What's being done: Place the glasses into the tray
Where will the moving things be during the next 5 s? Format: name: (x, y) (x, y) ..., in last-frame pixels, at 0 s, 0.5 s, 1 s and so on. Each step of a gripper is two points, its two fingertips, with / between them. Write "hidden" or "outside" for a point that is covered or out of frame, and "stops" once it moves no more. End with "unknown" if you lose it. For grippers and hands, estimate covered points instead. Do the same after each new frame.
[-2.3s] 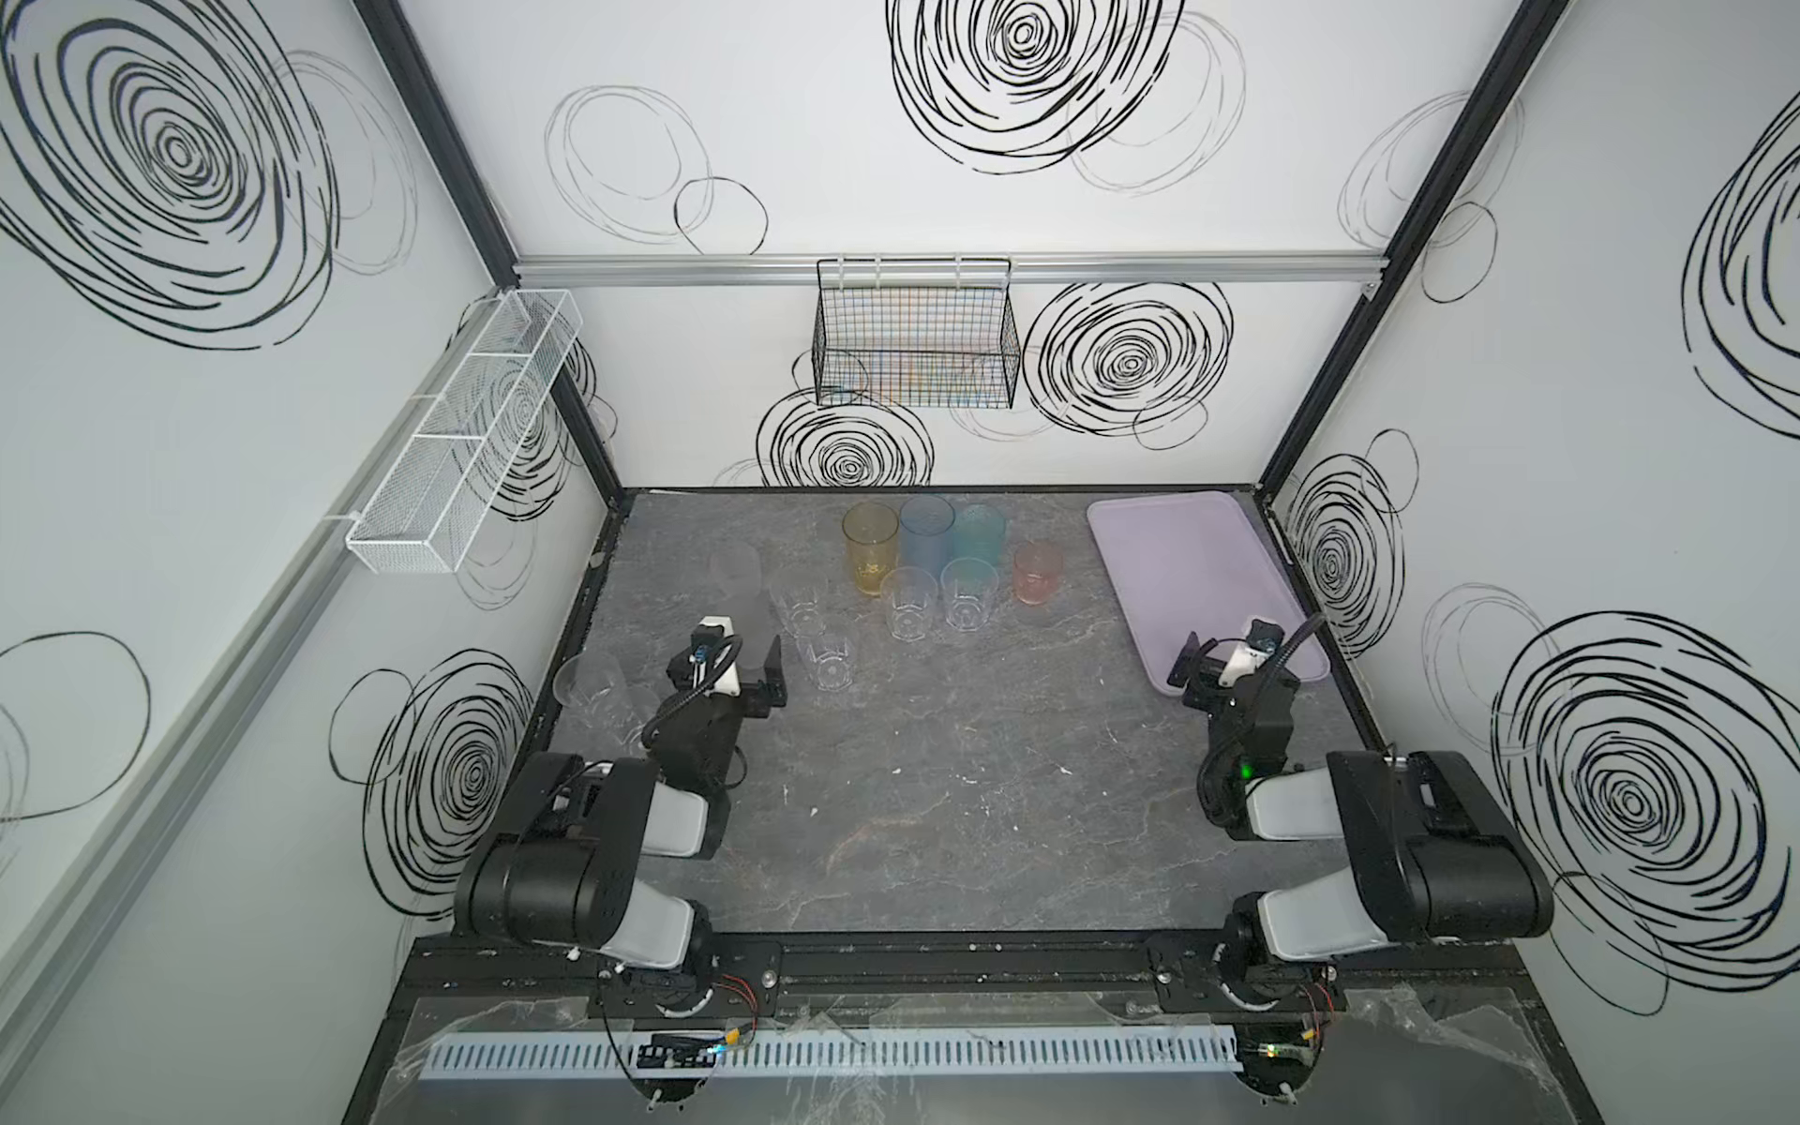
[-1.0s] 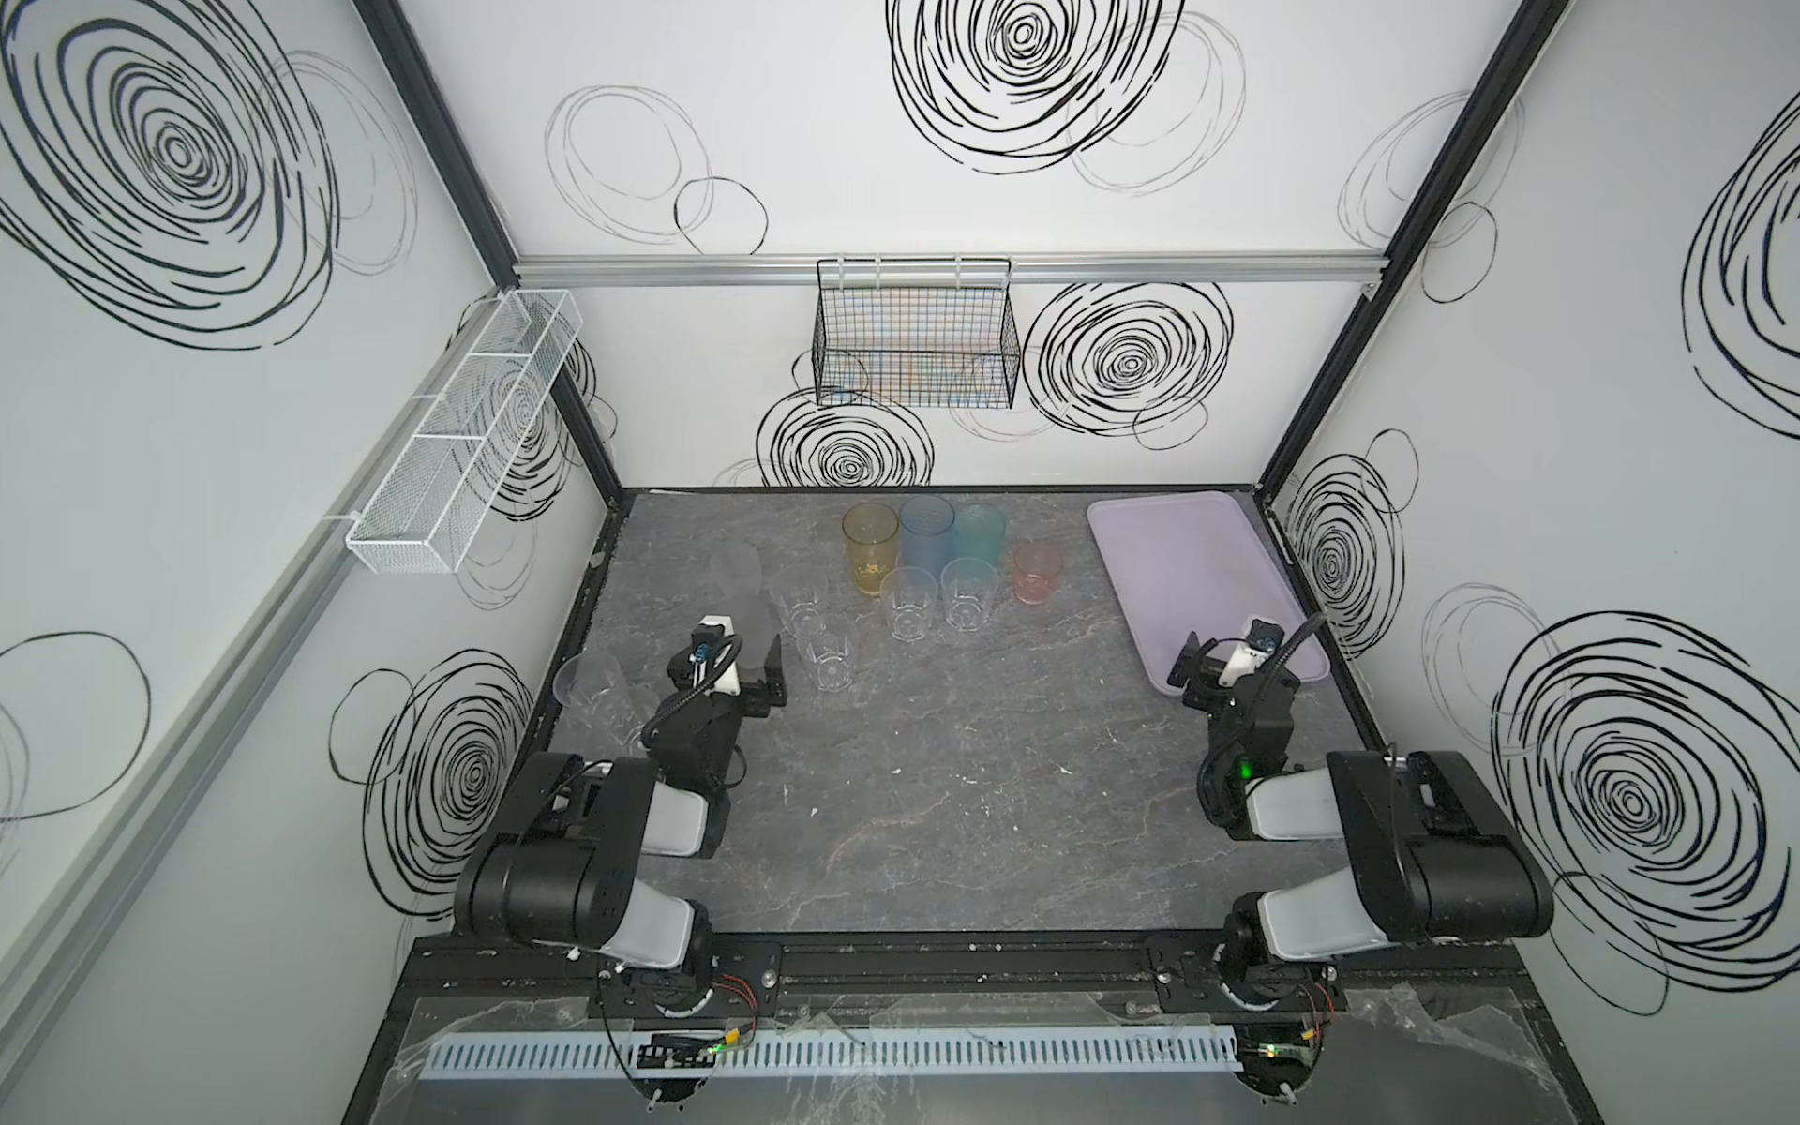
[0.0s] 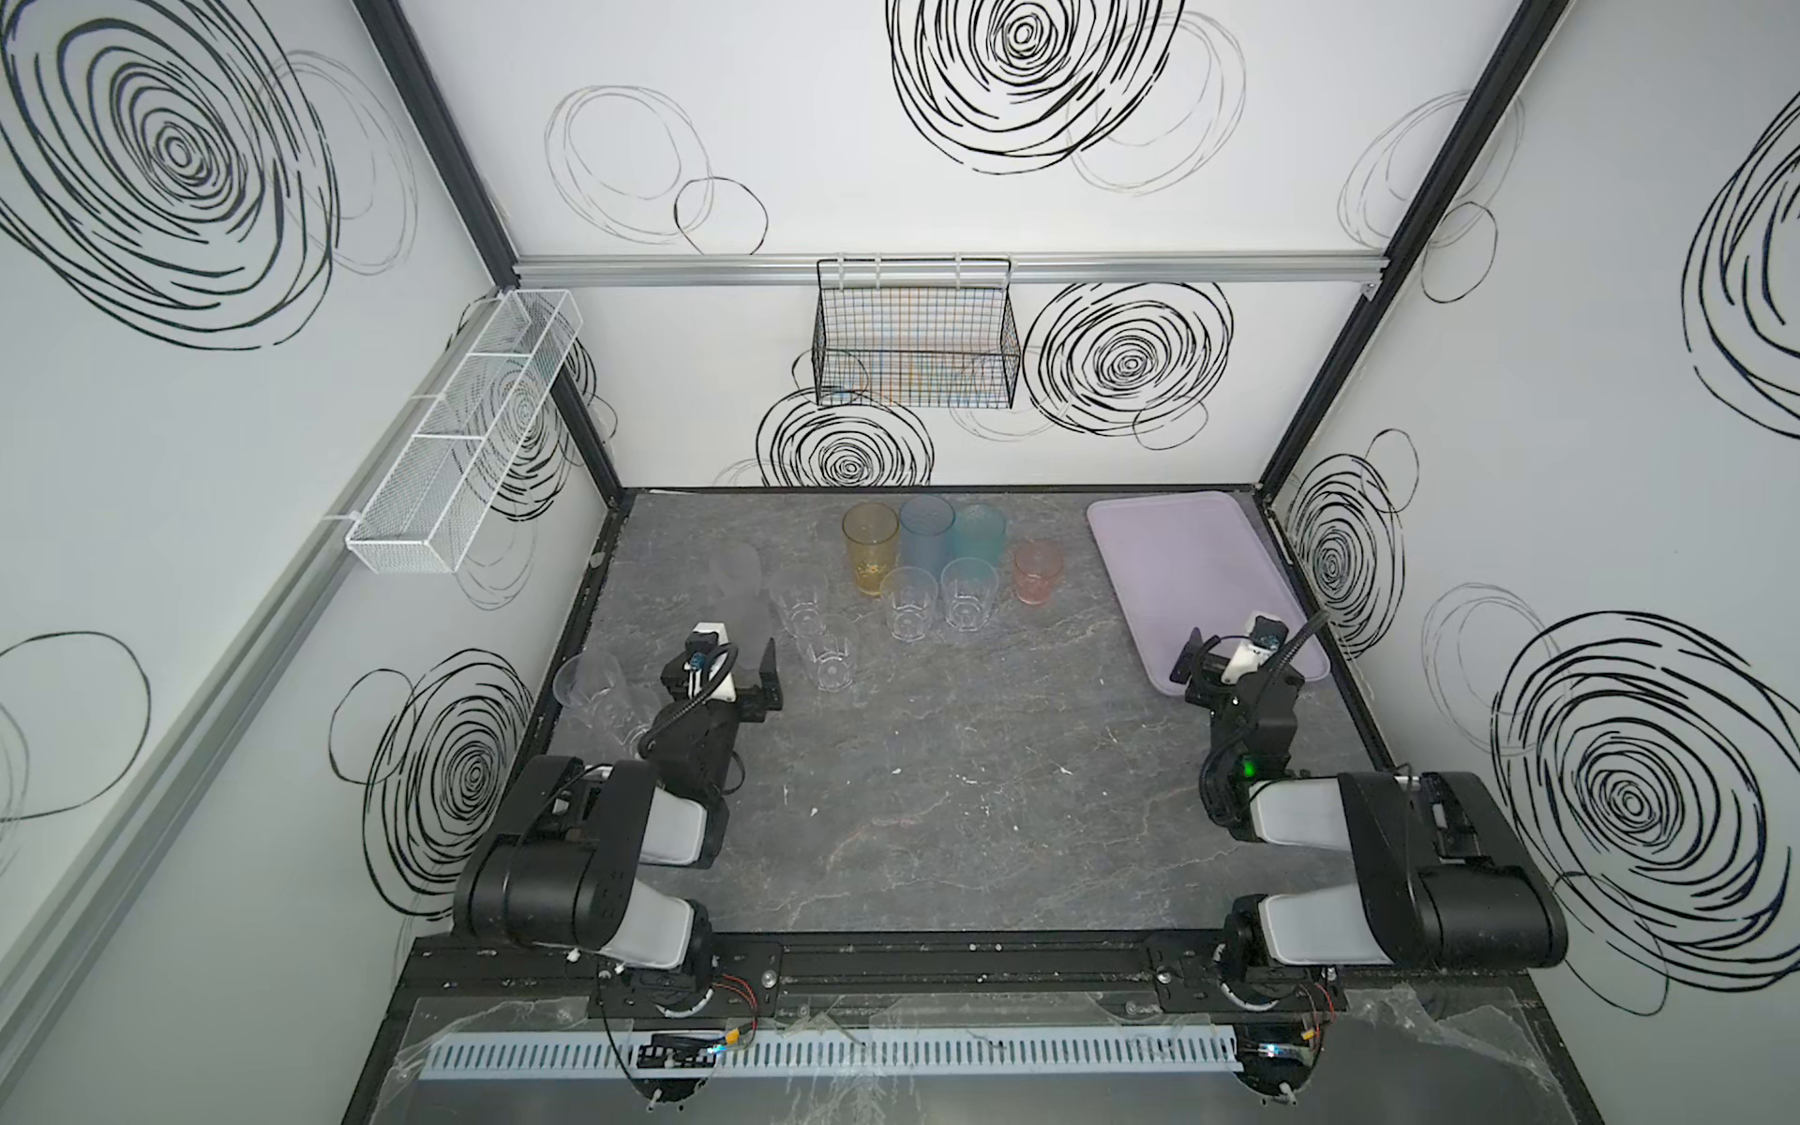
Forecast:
lilac tray: (1204, 591) (1204, 591) (1204, 591) (1204, 591) (1204, 591) (1195, 616) (1188, 633) (1182, 640) (1162, 659) (1150, 669) (1149, 671)
left gripper: (678, 652)/(771, 641) (673, 631)/(762, 616) (647, 613)/(720, 590) (738, 629)/(806, 618) (785, 678)/(879, 669) (797, 693)/(898, 687) (808, 699)/(909, 693) (810, 703)/(914, 697) (798, 712)/(902, 706) stops
right gripper: (1192, 633)/(1280, 641) (1199, 571)/(1257, 583) (1186, 587)/(1216, 595) (1138, 622)/(1164, 611) (1123, 638)/(1144, 627) (1103, 679)/(1123, 668) (1088, 705)/(1106, 692) (1076, 726)/(1090, 709) (1053, 730)/(1066, 713) (1033, 742)/(1041, 723) (1025, 753)/(1032, 733)

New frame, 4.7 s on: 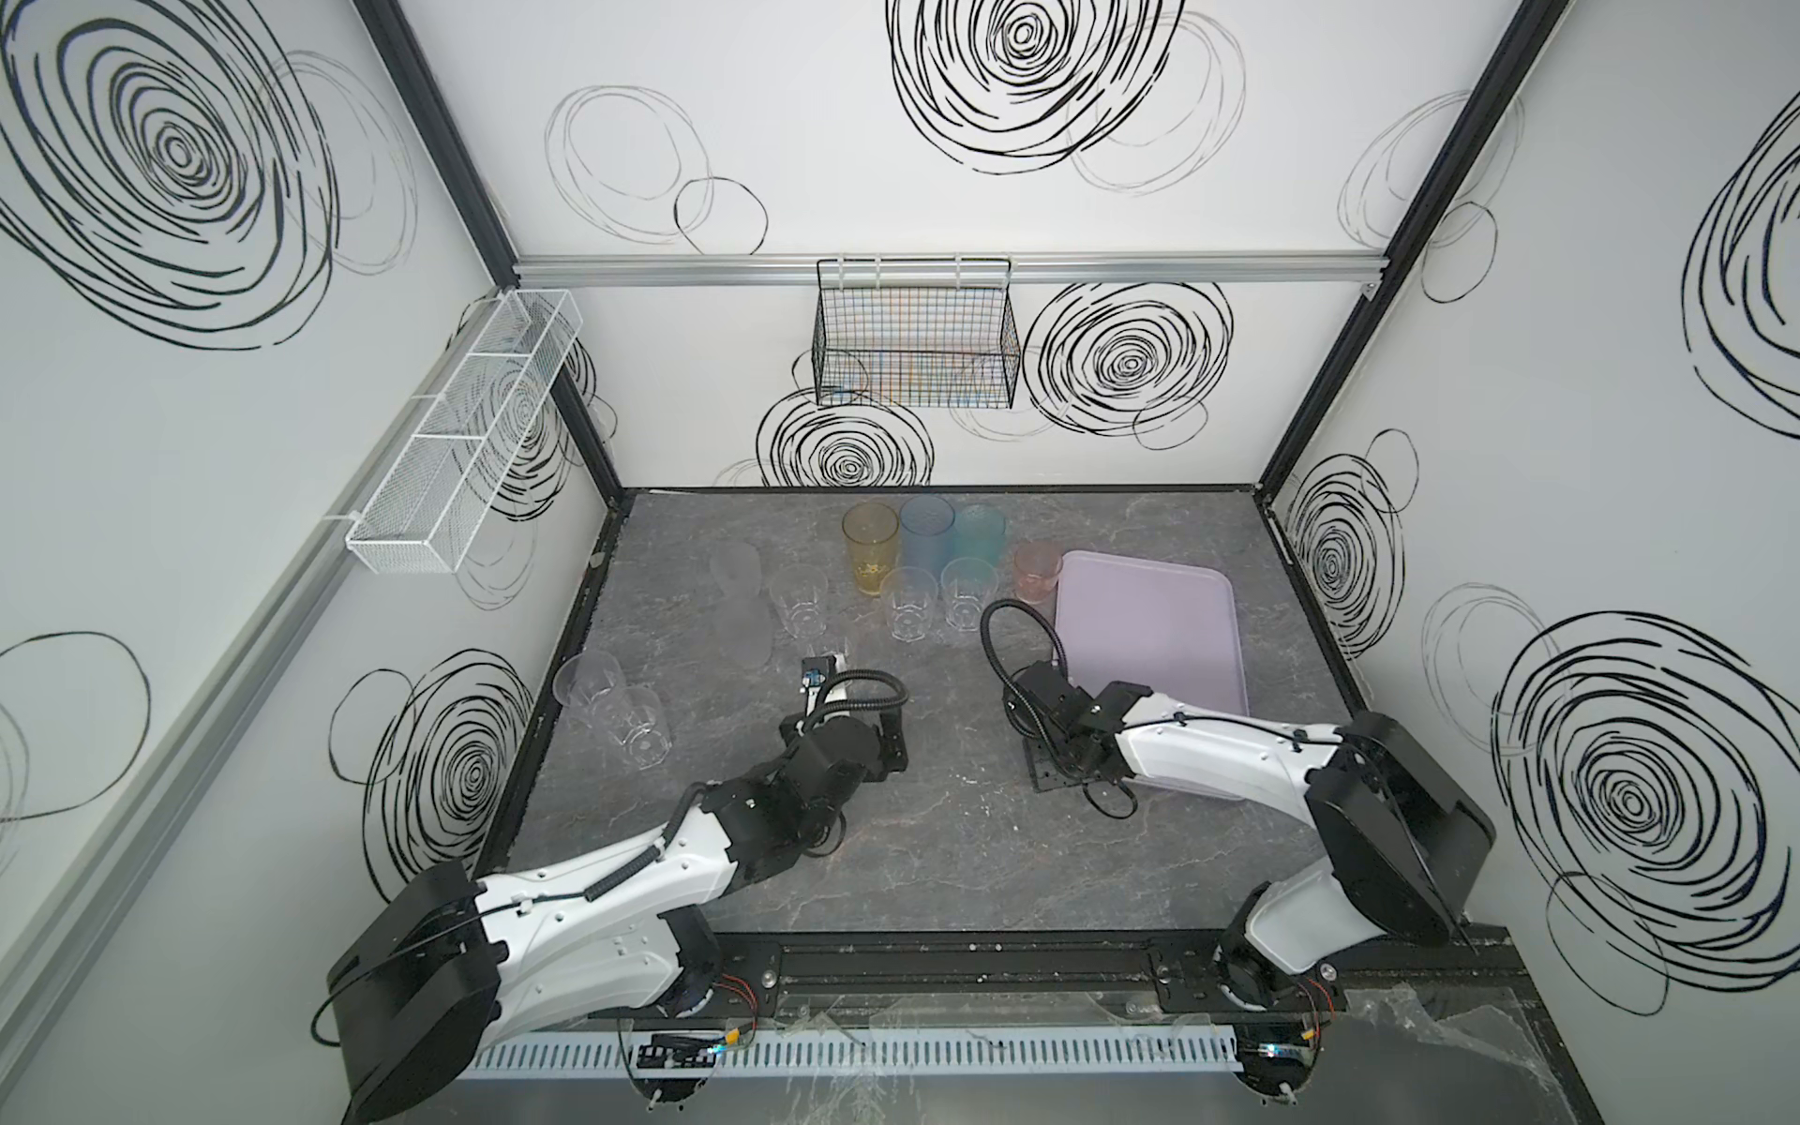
lilac tray: (1150, 669) (1147, 672) (1150, 689) (1131, 717) (1131, 717) (1131, 717) (1131, 744) (1125, 765) stops
left gripper: (790, 717)/(894, 712) (782, 714)/(886, 706) (765, 709)/(866, 697) (762, 718)/(863, 706) (755, 724)/(856, 711) (758, 728)/(859, 714) (768, 731)/(870, 721) (773, 731)/(875, 723) (773, 726)/(875, 720) (734, 672)/(802, 658) (751, 665)/(794, 656)
right gripper: (1027, 751)/(1032, 731) (1024, 754)/(1032, 734) (1024, 745)/(1035, 728) (994, 747)/(1007, 729) (1014, 776)/(1012, 745) (1018, 798)/(1008, 764) (993, 779)/(993, 752) (959, 740)/(979, 720) (956, 686)/(984, 669) (1049, 669)/(1077, 655) (1028, 693)/(1051, 676)

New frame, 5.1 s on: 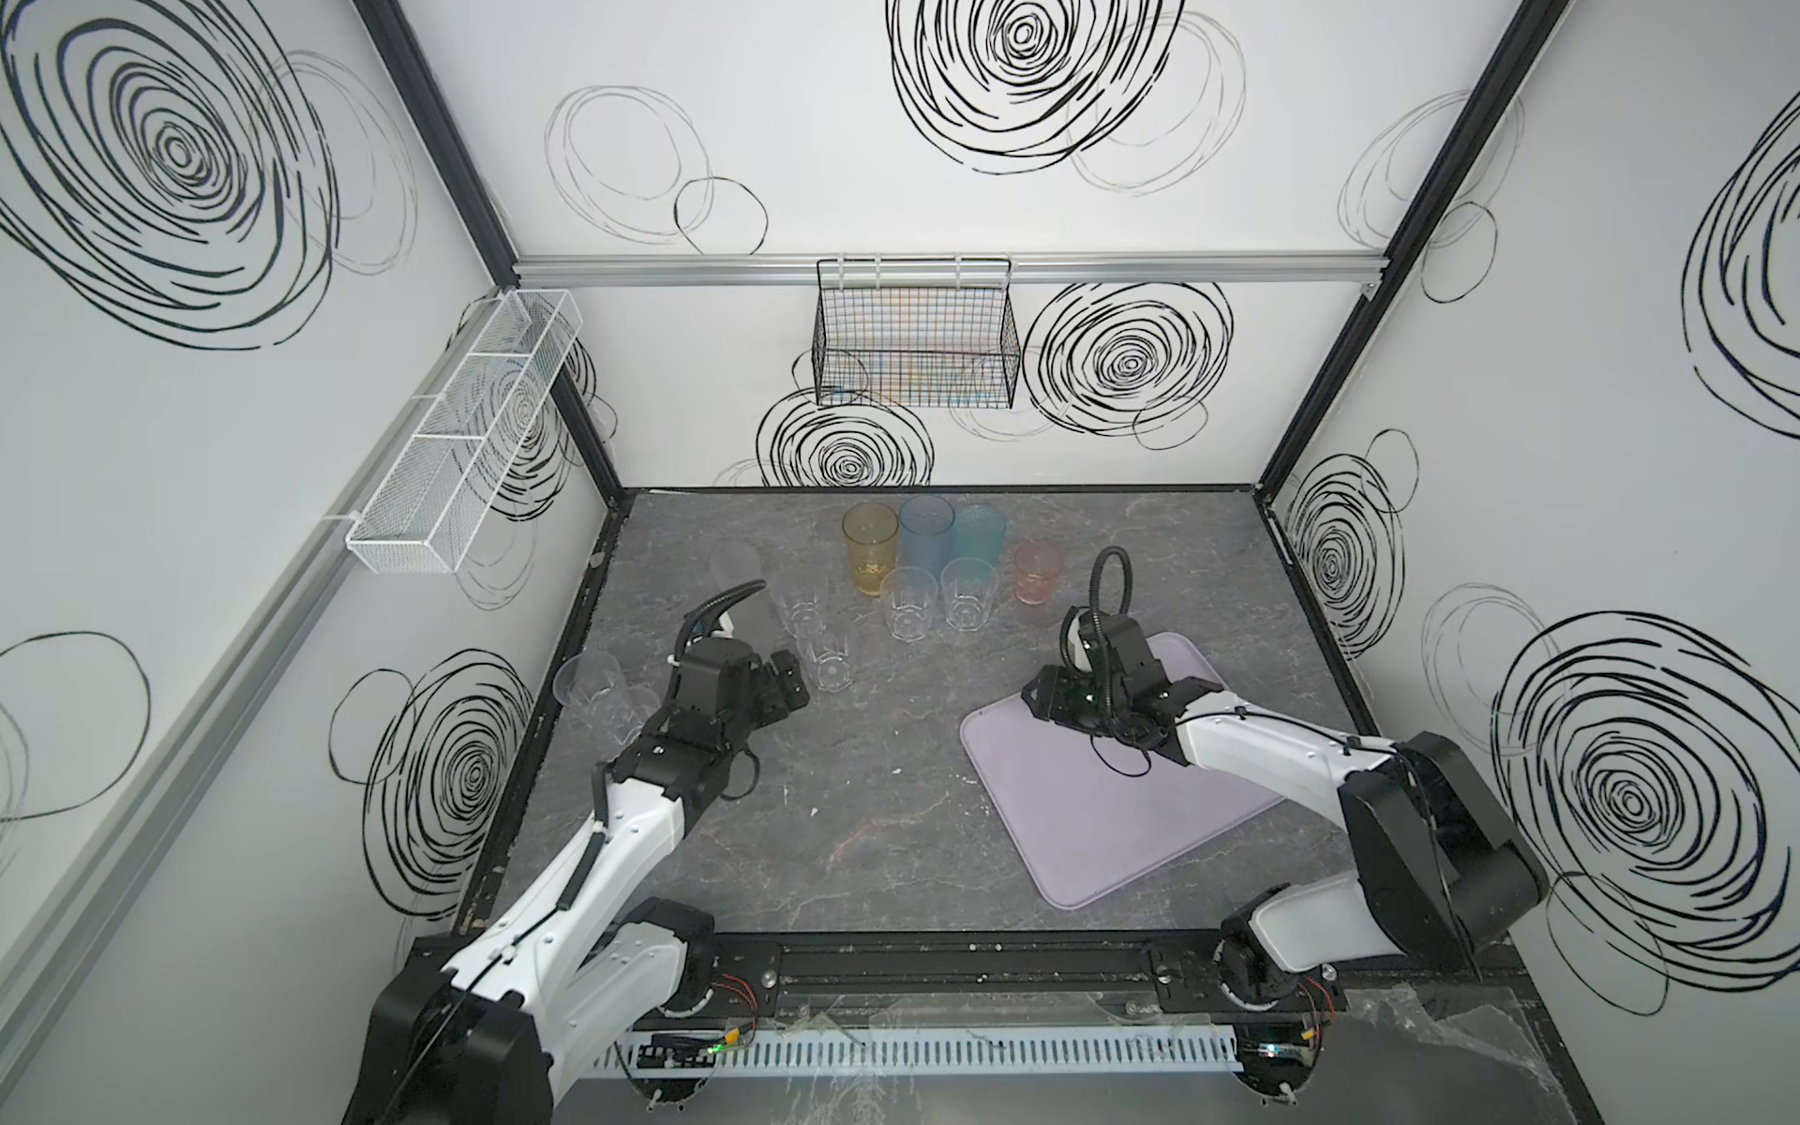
lilac tray: (1125, 765) (1125, 765) (1125, 765) (1125, 765) (1125, 765) (1125, 765) (1125, 765) (1125, 765) (1115, 754) (1094, 731) (1094, 731)
clear glass: (830, 661) (830, 661) (830, 661) (832, 660) (863, 666) (971, 706) (1002, 730) (1006, 728) (997, 718) (973, 697) (973, 697)
left gripper: (754, 664)/(793, 655) (813, 667)/(847, 664) (814, 661)/(838, 661) (820, 661)/(836, 661) (845, 671)/(861, 670) (949, 710)/(964, 702) (982, 733)/(996, 725) (981, 732)/(1002, 722) (945, 723)/(975, 707) (880, 710)/(908, 693) (858, 746)/(890, 738)
right gripper: (1024, 697)/(1046, 681) (1024, 712)/(1046, 695) (1024, 709)/(1046, 692) (1024, 709)/(1046, 692) (1029, 712)/(1052, 694) (1057, 726)/(1080, 706) (1070, 740)/(1092, 720) (1048, 711)/(1068, 691) (1025, 686)/(1041, 667) (1016, 668)/(1037, 650) (1059, 713)/(1076, 691)

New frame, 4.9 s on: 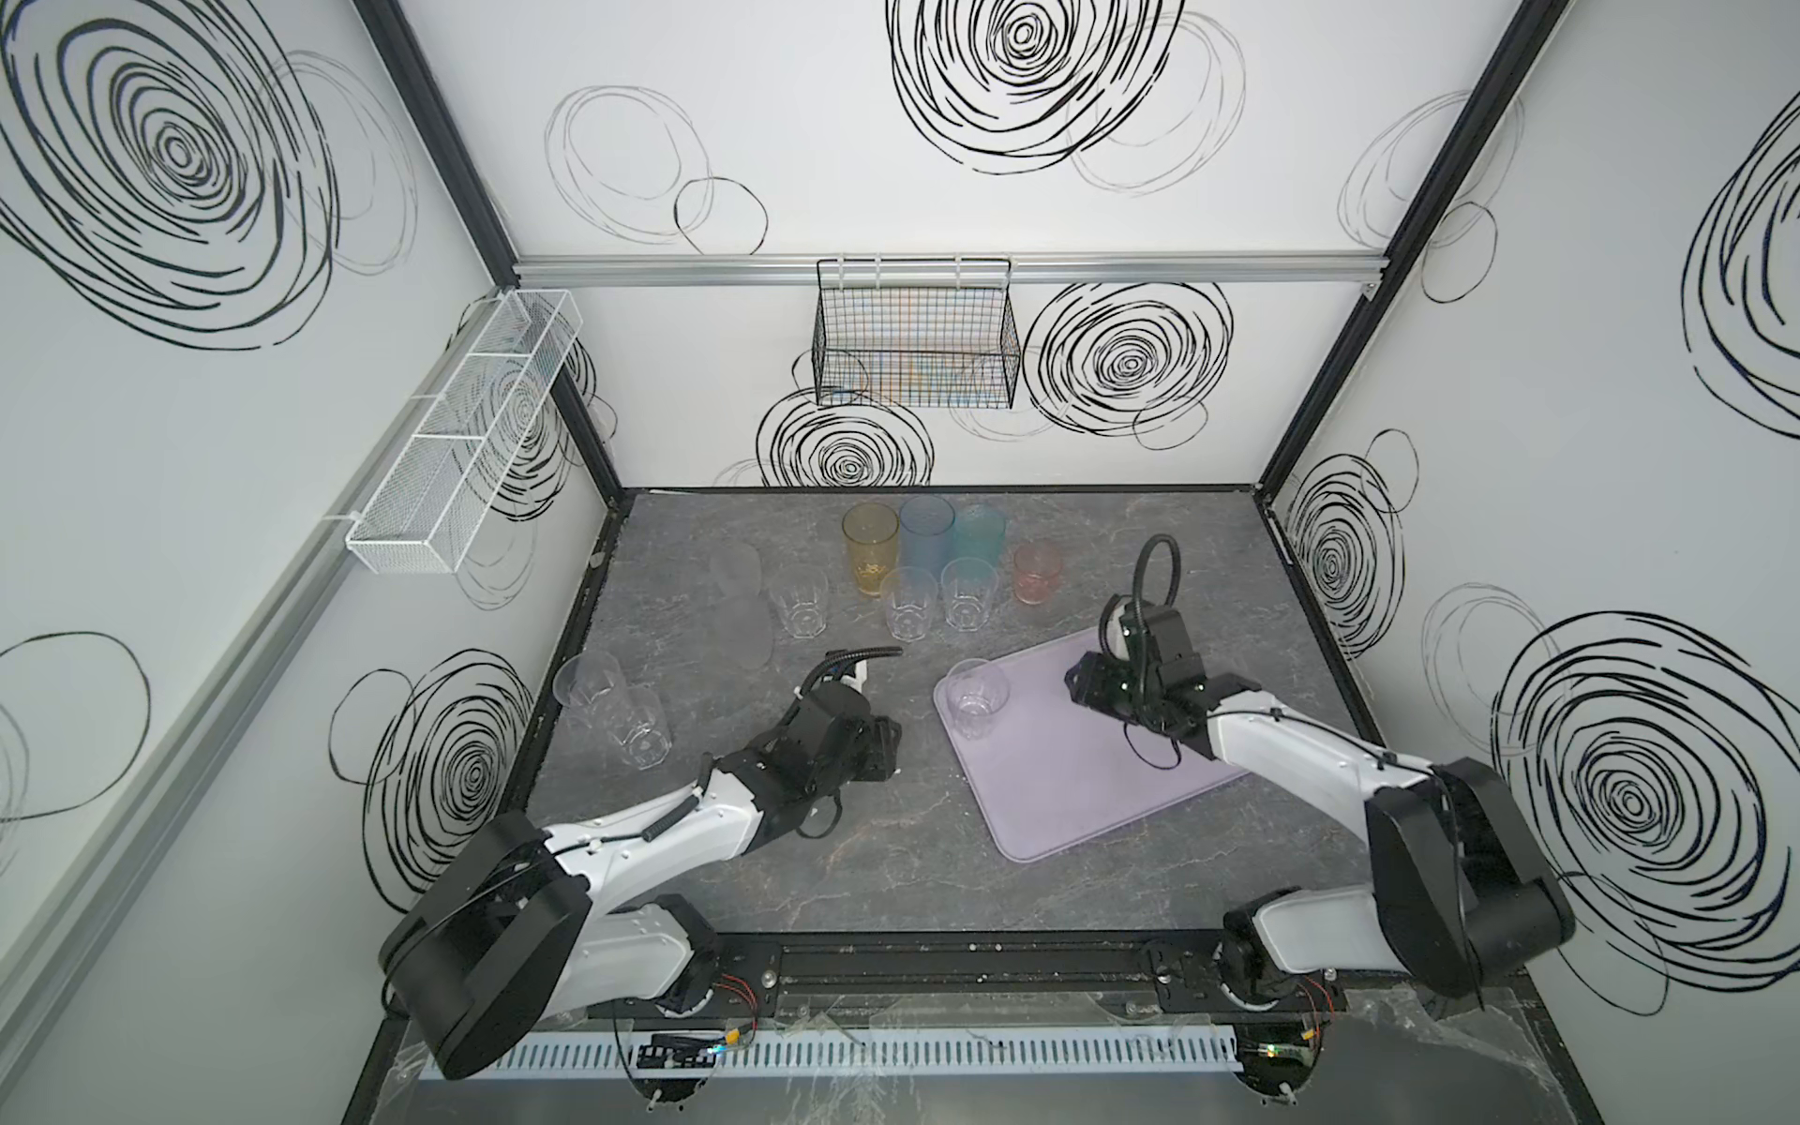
lilac tray: (1094, 731) (1094, 731) (1062, 743) stops
clear glass: (973, 697) (973, 697) (943, 691) stops
clear glass: (965, 593) (965, 593) (965, 593) (965, 593) (965, 593) (965, 593) (965, 593) (976, 599) (1009, 632) (1003, 686) (997, 684)
left gripper: (866, 751)/(897, 742) (827, 728)/(861, 720) (803, 726)/(837, 718) (807, 726)/(842, 717) (826, 721)/(862, 710) (829, 719)/(864, 709) (825, 720)/(860, 711) (818, 721)/(859, 710) (830, 727)/(867, 719) stops
right gripper: (1066, 683)/(1088, 664) (1032, 830)/(1027, 802) (948, 822)/(942, 794) (941, 759)/(935, 728) (973, 659)/(974, 627) (978, 605)/(987, 579) (980, 597)/(988, 580) (996, 603)/(1002, 586) (1031, 632)/(1036, 615) (1024, 683)/(1027, 665) (1011, 665)/(1013, 643)

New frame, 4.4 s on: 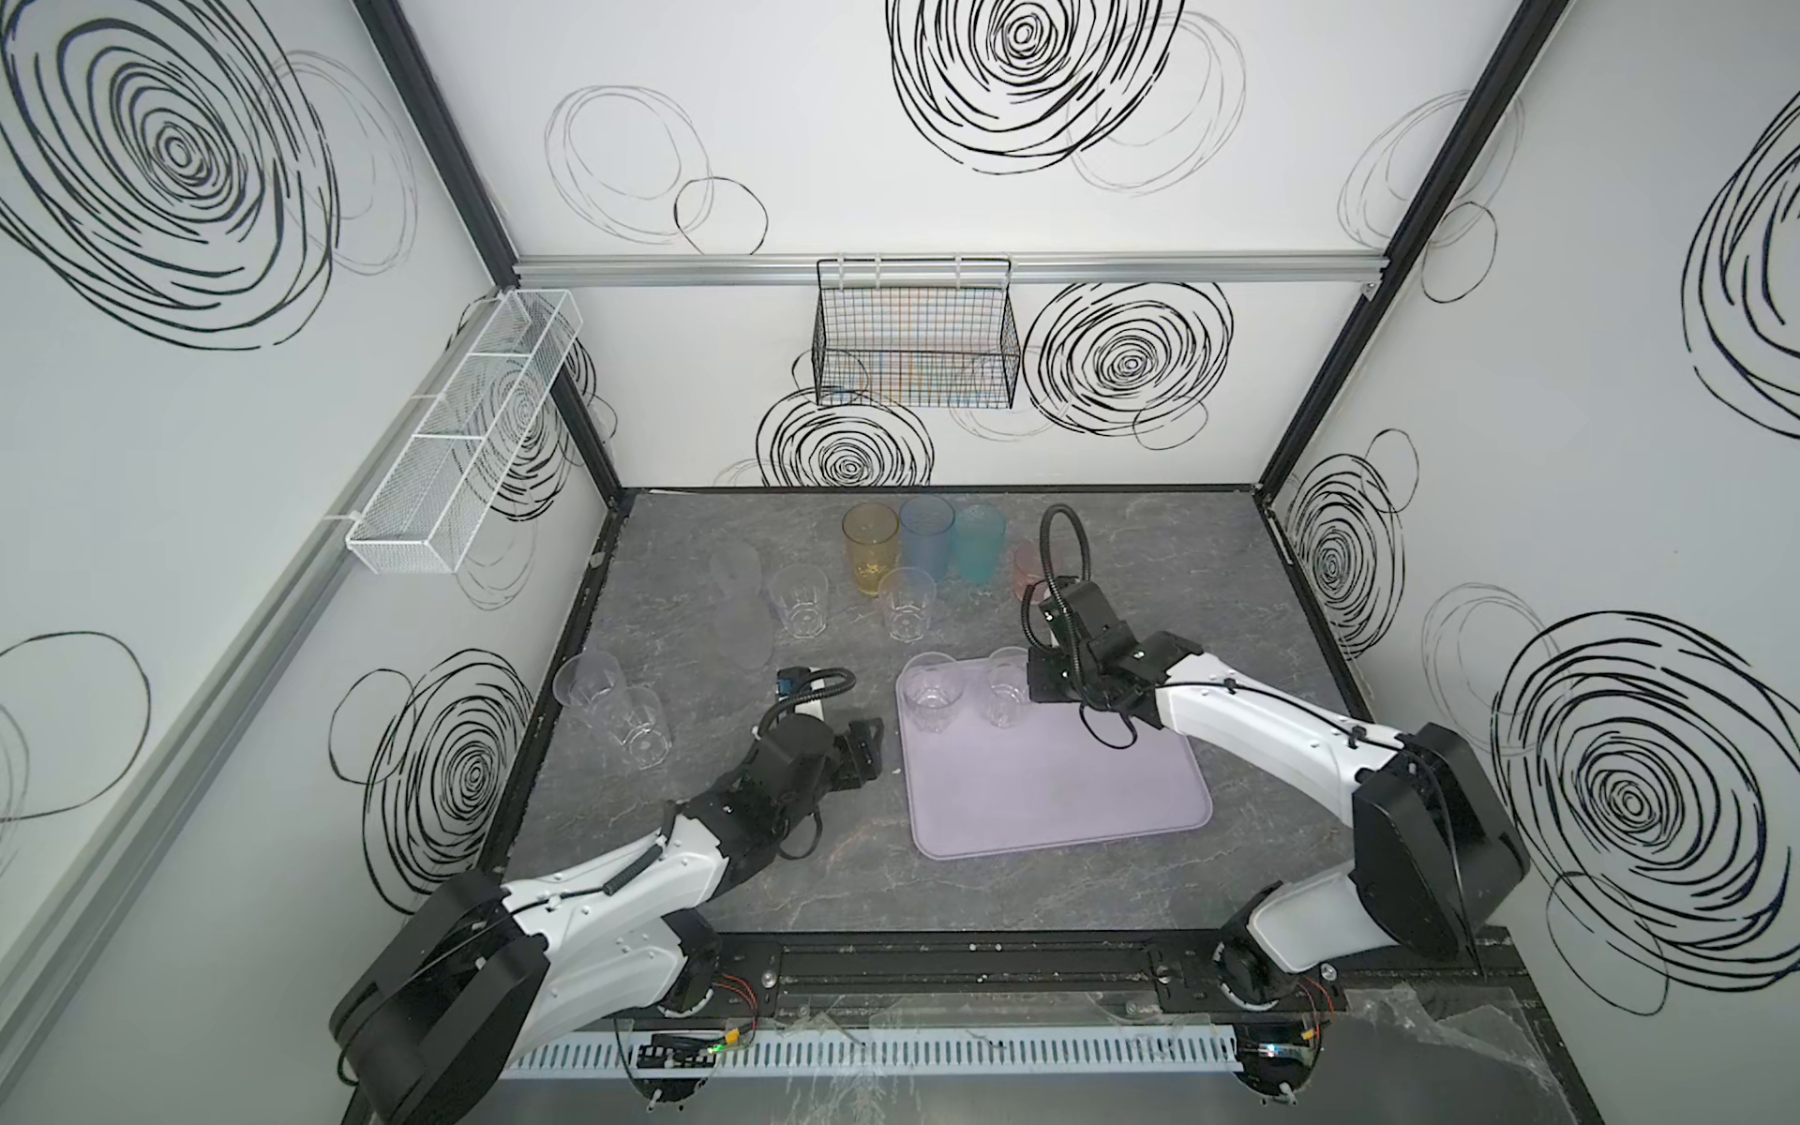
clear glass: (911, 602) (911, 602) (911, 602) (911, 602) (911, 602) (913, 602) (973, 585) (1026, 601) (1049, 647) (1063, 675) (1063, 675)
left gripper: (844, 734)/(880, 728) (836, 728)/(872, 721) (828, 722)/(864, 714) (818, 717)/(855, 708) (800, 715)/(839, 705) (793, 716)/(832, 706) (790, 712)/(829, 702) (799, 708)/(838, 697) (818, 707)/(856, 697) (825, 692)/(862, 683) (808, 638)/(844, 628)
right gripper: (1027, 686)/(1029, 669) (1013, 668)/(1015, 647) (1000, 650)/(1001, 625) (981, 631)/(981, 604) (933, 606)/(935, 584) (919, 596)/(922, 578) (990, 591)/(994, 574) (1046, 612)/(1051, 595) (1066, 651)/(1069, 634) (1077, 674)/(1080, 655) (1077, 668)/(1079, 645)

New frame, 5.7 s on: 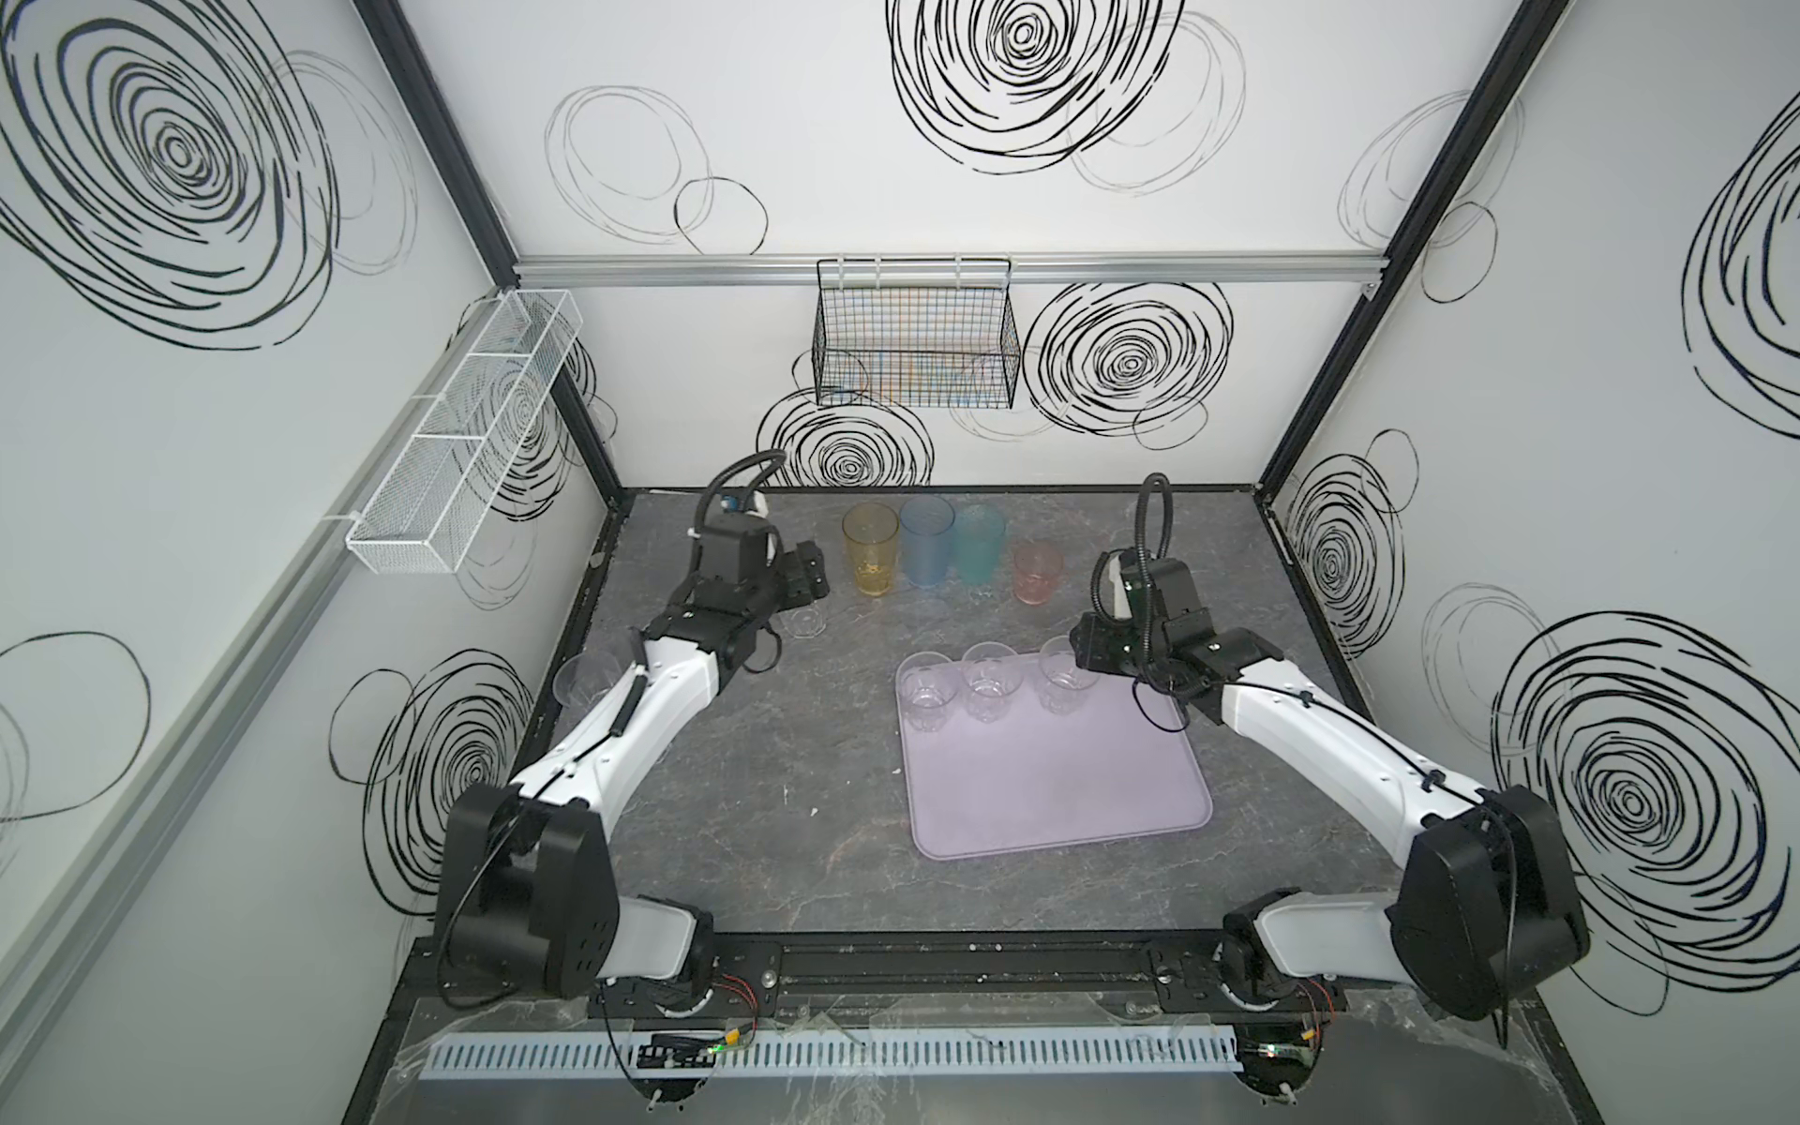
clear faceted glass: (799, 605) hidden hidden hidden hidden hidden hidden hidden (1010, 779) stops
left gripper: (785, 562)/(818, 551) (835, 599)/(866, 593) (835, 602)/(862, 602) (850, 602)/(871, 604) (866, 610)/(886, 610) (982, 779)/(1001, 768) (1001, 785)/(1024, 771) (1021, 790)/(1046, 773) (847, 692)/(886, 678) (821, 720)/(858, 712) (835, 720)/(872, 712)
right gripper: (1077, 661)/(1077, 630) (1072, 669)/(1072, 638) (1070, 673)/(1069, 642) (1056, 680)/(1054, 646) (1057, 683)/(1055, 647) (1094, 689)/(1091, 652) (1100, 700)/(1098, 664) (1105, 712)/(1105, 675) (1077, 754)/(1072, 717) (1041, 773)/(1038, 740) (1027, 773)/(1024, 742)

